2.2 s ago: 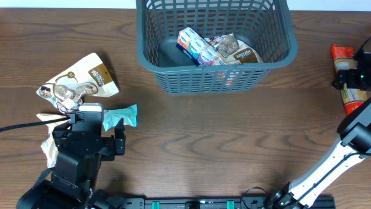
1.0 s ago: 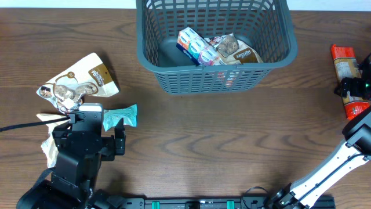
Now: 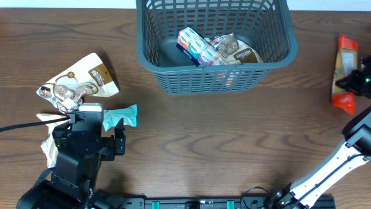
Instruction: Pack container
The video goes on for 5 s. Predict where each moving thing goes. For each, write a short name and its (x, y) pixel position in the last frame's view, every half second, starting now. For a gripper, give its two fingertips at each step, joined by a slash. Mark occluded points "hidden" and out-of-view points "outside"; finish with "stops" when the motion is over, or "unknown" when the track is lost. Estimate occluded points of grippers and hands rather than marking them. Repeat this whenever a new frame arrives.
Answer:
orange-ended spaghetti pack: (346, 74) (367, 23) (324, 7) (255, 21) (229, 32) (219, 53) (211, 68) (206, 72) stops
robot's left gripper: (80, 118)/(119, 121) (80, 118)/(119, 121) (80, 118)/(119, 121) (80, 118)/(119, 121) (80, 118)/(119, 121) (80, 118)/(119, 121) (80, 118)/(119, 121) (80, 118)/(119, 121) (86, 117)/(124, 121) (99, 117)/(136, 124) (74, 94)/(109, 84)
robot's right gripper: (340, 82)/(341, 83) outside outside (251, 27)/(252, 26) (233, 48)/(234, 47) (228, 64)/(233, 58) (221, 55)/(241, 36) outside outside outside outside

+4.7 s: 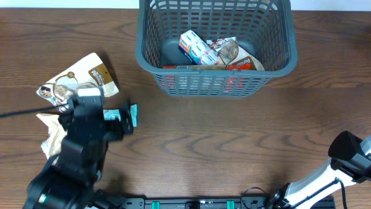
robot's left gripper: (86, 100)/(125, 99) (59, 103)/(88, 85) (70, 105)/(84, 76) (74, 127)/(78, 95) (70, 136)/(54, 108) (56, 136)/(45, 106) (69, 113)/(66, 85) (85, 96)/(84, 68) (84, 100)/(77, 72) (79, 104)/(71, 77) (76, 96)/(69, 69)

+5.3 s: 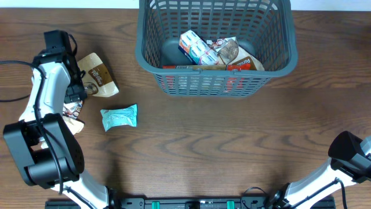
cream and brown mushroom pouch: (80, 84) (79, 82) (77, 81) (75, 80) (85, 76) (98, 71) (105, 56) (125, 35) (165, 32) (183, 35) (183, 49)
robot's left gripper: (77, 97)/(70, 71) (81, 101)/(71, 76) (85, 106)/(75, 83) (81, 108)/(72, 85) (79, 100)/(78, 95) (86, 87)/(86, 86) (99, 39)/(99, 38) (101, 31)/(102, 30) (170, 17)/(170, 17) (174, 33)/(177, 32) (160, 30)/(191, 25)

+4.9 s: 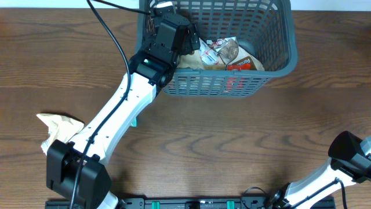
small teal packet: (119, 117) (119, 117) (119, 117) (119, 117) (119, 117) (119, 117) (119, 117) (119, 117) (120, 118) (121, 118) (117, 101)
robot's left gripper: (161, 33)/(192, 28) outside (88, 42)/(131, 31) (75, 95)/(90, 58) (104, 106)/(101, 72) (112, 129)/(109, 101) (120, 133)/(120, 107) (121, 128)/(123, 103) (122, 130)/(125, 106) (123, 123)/(124, 116) (123, 114)/(123, 112)

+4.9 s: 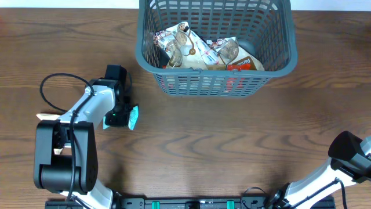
small teal packet: (121, 118) (100, 36) (159, 2) (192, 11) (194, 28) (192, 46) (191, 53) stops
robot's left gripper: (124, 118)/(124, 117) (100, 36)/(101, 35) outside (193, 7)/(194, 7) (188, 33)/(190, 32) (178, 40)/(200, 36) (172, 18)/(201, 17) (107, 33)/(153, 41) (45, 111)/(73, 76) (37, 144)/(31, 103) (58, 151)/(53, 118)

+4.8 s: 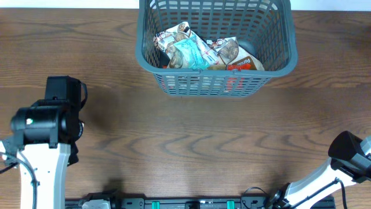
plain cream pouch: (59, 135) (59, 135) (59, 135) (59, 135) (59, 135) (59, 135) (59, 135) (59, 135) (58, 135) (64, 124) (100, 69)
robot's left gripper: (55, 158)/(43, 124) (53, 154)/(53, 123) (58, 143)/(57, 114) (46, 135)/(68, 111) (20, 139)/(50, 121) (31, 122)/(61, 109) (43, 130)/(71, 117) (51, 135)/(77, 122) (57, 133)/(73, 124) (63, 128)/(65, 128) (61, 67)/(63, 67)

